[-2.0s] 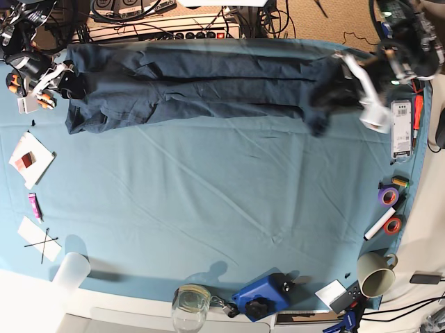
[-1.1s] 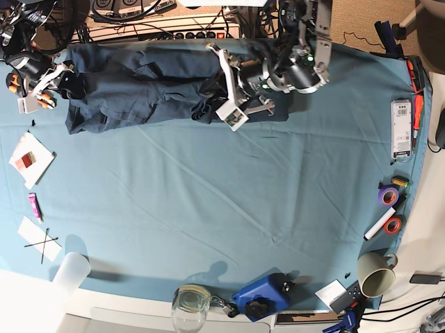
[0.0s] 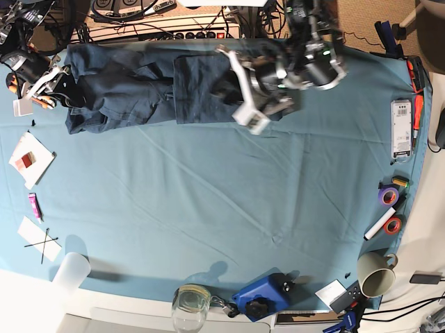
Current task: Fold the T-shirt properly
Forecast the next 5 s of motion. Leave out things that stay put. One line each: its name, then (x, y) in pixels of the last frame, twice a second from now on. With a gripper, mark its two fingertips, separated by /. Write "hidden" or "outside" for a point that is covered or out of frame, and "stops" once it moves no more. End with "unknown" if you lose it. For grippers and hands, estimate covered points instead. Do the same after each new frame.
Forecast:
dark blue T-shirt: (172, 87) (172, 87) (172, 87) (173, 87) (174, 88) (161, 99) (147, 111) (173, 110) (204, 104) (207, 102) (208, 97)
robot's left gripper: (219, 101)/(209, 93) (273, 114)/(261, 109) (272, 109)/(261, 104) (272, 109)/(261, 104) (271, 111)/(260, 105) (271, 112)/(260, 105) (303, 112)/(295, 109) (365, 112)/(357, 110) (366, 107)/(358, 105) stops
robot's right gripper: (88, 98)/(82, 99) (89, 98)/(81, 99) (87, 91)/(73, 93) (87, 88)/(75, 86) (118, 96)/(107, 95) (101, 115)/(99, 115) (85, 136)/(82, 136) (140, 141)/(138, 142) (185, 139)/(183, 140) (195, 132)/(192, 134) (232, 90)/(225, 99)

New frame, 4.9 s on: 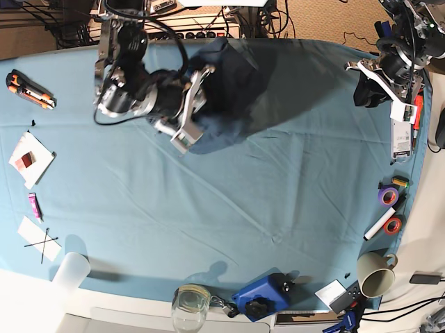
robot's left gripper: (366, 107)/(358, 106) (366, 108)/(359, 107) (370, 106)/(362, 105) (372, 105)/(364, 104) (371, 102)/(363, 101) (371, 100)/(363, 99) (371, 100)/(363, 99) (371, 100)/(363, 99) (371, 100)/(363, 99) (373, 106)/(365, 105) (374, 107)/(365, 106)
robot's right gripper: (227, 100)/(221, 107) (220, 109)/(211, 119) (222, 90)/(212, 102) (235, 79)/(226, 92) (229, 94)/(219, 107) (233, 101)/(224, 114) (219, 79)/(205, 99) (247, 67)/(236, 89) (253, 86)/(240, 106) (203, 117)/(203, 117) (207, 102)/(207, 103)

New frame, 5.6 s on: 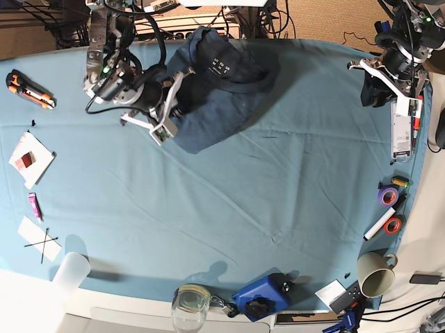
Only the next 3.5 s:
robot's left gripper: (374, 107)/(365, 106) (374, 107)/(366, 106) (376, 103)/(376, 103) (390, 60)/(389, 60) (381, 8)/(380, 8) outside outside (312, 5)/(311, 5)
robot's right gripper: (182, 104)/(182, 105) (176, 99)/(176, 100) (160, 99)/(160, 100) (141, 36)/(141, 36) outside outside outside (160, 4)/(160, 4)

